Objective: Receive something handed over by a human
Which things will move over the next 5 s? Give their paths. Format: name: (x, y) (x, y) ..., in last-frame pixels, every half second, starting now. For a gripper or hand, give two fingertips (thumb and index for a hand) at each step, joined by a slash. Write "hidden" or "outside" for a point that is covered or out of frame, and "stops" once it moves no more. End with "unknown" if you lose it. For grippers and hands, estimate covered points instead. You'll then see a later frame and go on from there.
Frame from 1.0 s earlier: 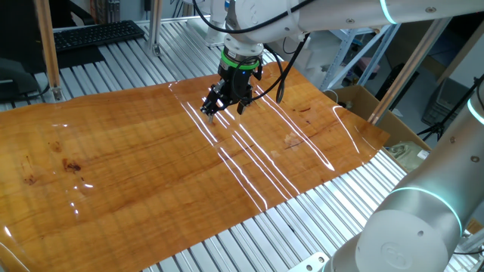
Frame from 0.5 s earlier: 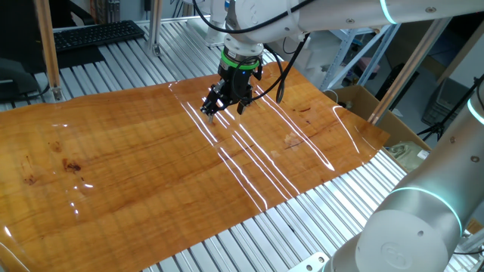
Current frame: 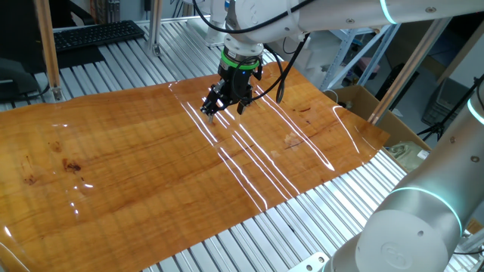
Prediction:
small orange basketball: hidden hidden hidden hidden hidden (98, 13) (137, 60) (172, 105) (185, 116) (189, 116) (191, 116)
human hand: outside outside outside outside outside (97, 35)/(125, 32) (133, 79)/(160, 80) (166, 119)/(191, 125) (177, 129)/(203, 135) (178, 131)/(206, 136) (178, 132)/(208, 137)
gripper: (209, 121)/(238, 113) (209, 123)/(237, 115) (211, 126)/(226, 121) (212, 121)/(213, 121) (208, 120)/(208, 120) (200, 118)/(203, 118) (190, 120)/(208, 116) (192, 119)/(206, 116) (193, 120)/(205, 117) (190, 119)/(208, 115) (187, 119)/(207, 116)

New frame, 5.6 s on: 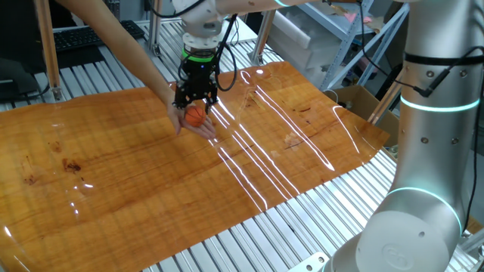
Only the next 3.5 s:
small orange basketball: (194, 116) (195, 115) (197, 113) (197, 113) (209, 122) (221, 131) (224, 137) (226, 145)
human hand: (177, 134)/(210, 138) (158, 107)/(187, 110) (140, 80)/(164, 82) (125, 58)/(146, 60) outside outside outside outside
gripper: (183, 117)/(207, 113) (187, 117)/(203, 114) (187, 116)/(202, 113) (189, 116)/(203, 112) (201, 123)/(215, 118) (212, 135)/(225, 129) (215, 143)/(228, 139) (213, 145)/(232, 139)

